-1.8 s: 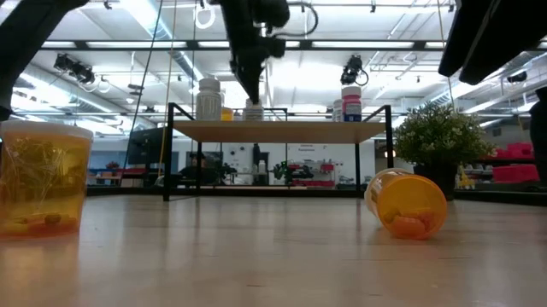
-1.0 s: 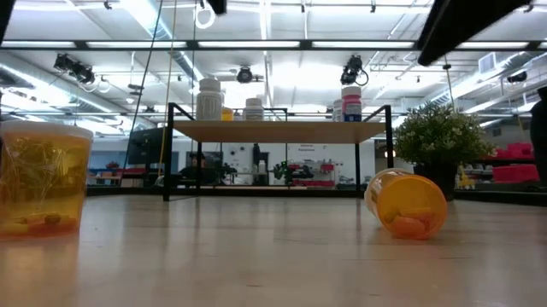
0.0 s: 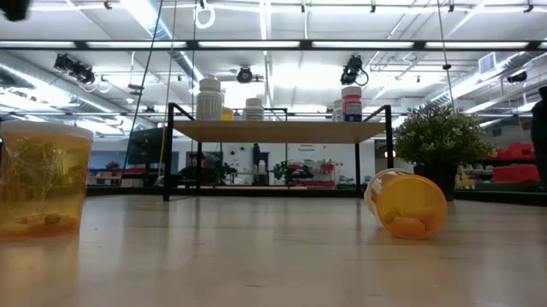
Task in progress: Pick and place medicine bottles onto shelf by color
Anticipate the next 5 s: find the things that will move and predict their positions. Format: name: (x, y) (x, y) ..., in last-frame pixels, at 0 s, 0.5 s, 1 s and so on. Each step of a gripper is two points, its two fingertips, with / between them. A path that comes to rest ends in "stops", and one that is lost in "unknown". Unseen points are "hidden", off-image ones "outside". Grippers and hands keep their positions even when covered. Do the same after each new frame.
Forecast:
amber pill bottle with dark pills: (43, 179) (43, 179) (43, 179) (43, 179) (44, 179) (50, 178) (76, 163) (180, 97) (216, 82) (234, 81) (248, 82)
robot's left gripper: (18, 20)/(4, 8) (94, 69)/(56, 5) (95, 123)/(46, 84) (92, 154)/(30, 134) (89, 165)/(29, 152) (82, 163)/(39, 153) (100, 148)/(63, 134) (194, 88)/(180, 71) (243, 60)/(239, 47) (243, 63)/(239, 54) (254, 76)/(252, 73)

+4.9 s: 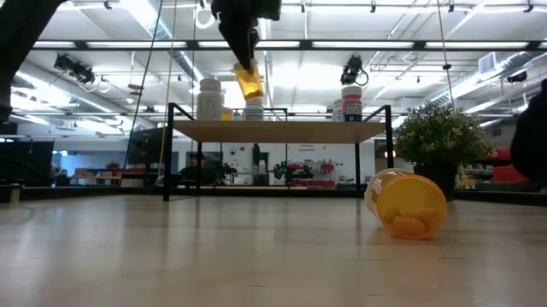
amber pill bottle with dark pills: (249, 79) (246, 91) (247, 103) stops
robot's left gripper: (252, 75)/(248, 71) (247, 82)/(246, 79) (249, 97)/(248, 94) (250, 97)/(248, 94) (251, 97)/(249, 94) (250, 97)/(249, 94) (254, 96)/(253, 94) (258, 94)/(258, 94) (260, 70)/(260, 67) (271, 48)/(270, 35) (271, 10)/outside

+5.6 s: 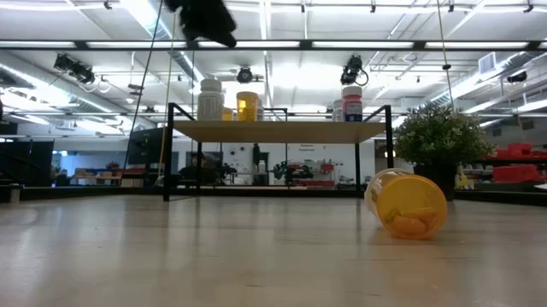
antacid bottle with blue cap: hidden hidden hidden hidden hidden hidden hidden hidden (341, 69) (317, 75) (310, 90)
robot's left gripper: (236, 45)/(235, 30) (239, 14)/outside (234, 33)/(231, 17) (227, 18)/outside (227, 17)/outside (226, 21)/outside (224, 27)/(217, 6) (223, 30)/(216, 9) (222, 33)/(215, 12) (222, 34)/(215, 12) (220, 38)/(214, 17)
robot's right gripper: outside outside/(545, 25) outside outside outside outside outside (431, 44)/(436, 58) (335, 56)/(343, 64) (311, 63)/(318, 69) (308, 83)/(312, 87)

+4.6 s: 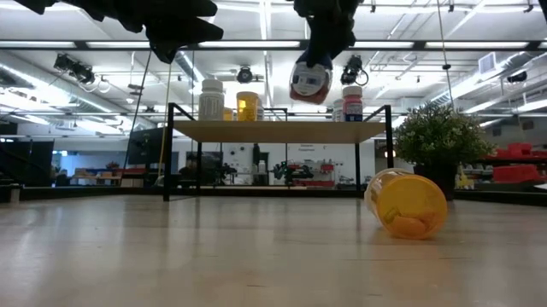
antacid bottle with blue cap: (311, 77) (310, 91) (311, 97) (311, 98) (311, 100) (312, 101) (312, 101) (312, 101) (310, 103) (307, 106) (306, 107)
robot's left gripper: (221, 34)/(215, 13) (221, 37)/(214, 15) (224, 28)/(220, 3) (228, 15)/outside (228, 15)/outside (228, 15)/outside (228, 15)/outside (228, 14)/outside (227, 18)/outside stops
robot's right gripper: (309, 66)/(316, 71) (308, 85)/(312, 88) (310, 89)/(313, 92) (310, 89)/(313, 92) (310, 88)/(313, 92) (302, 83)/(307, 87) (298, 48)/(305, 56) (316, 80)/(319, 82) (315, 94)/(316, 95) (310, 96)/(312, 96) (306, 96)/(307, 96)

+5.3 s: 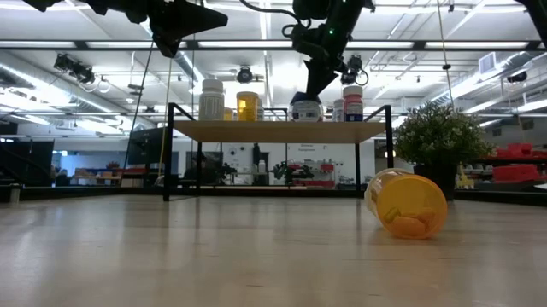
robot's left gripper: (226, 20)/outside (225, 24)/outside (225, 24)/outside (225, 24)/outside (225, 24)/outside (225, 23)/outside (225, 23)/outside (226, 21)/outside outside outside outside
robot's right gripper: (307, 97)/(309, 98) (316, 101)/(318, 101) (320, 103)/(322, 103) (311, 100)/(313, 100) (299, 100)/(301, 101) (299, 104)/(301, 104) (291, 89)/(293, 90) (314, 29)/(317, 38) outside/(372, 21) (427, 55)/(421, 85) (437, 101)/(435, 114)

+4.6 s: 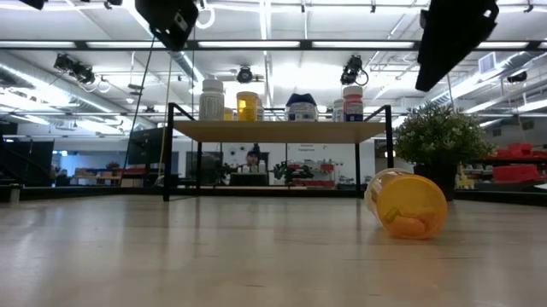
amber pill bottle with orange pills: (406, 204) (406, 204) (406, 204) (406, 204) (406, 204) (403, 204) (387, 202) (372, 201) (351, 201) (335, 199) (368, 142)
robot's left gripper: outside outside (356, 106)/(377, 68) (334, 104)/(359, 69) (357, 139)/(418, 83) (368, 170)/(440, 137) (341, 197)/(417, 174) (349, 195)/(419, 174) (332, 216)/(393, 207) (342, 218)/(388, 212) (376, 179)/(421, 164)
robot's right gripper: (426, 67)/(422, 91) (428, 101)/(428, 114) outside outside outside outside outside outside outside outside outside

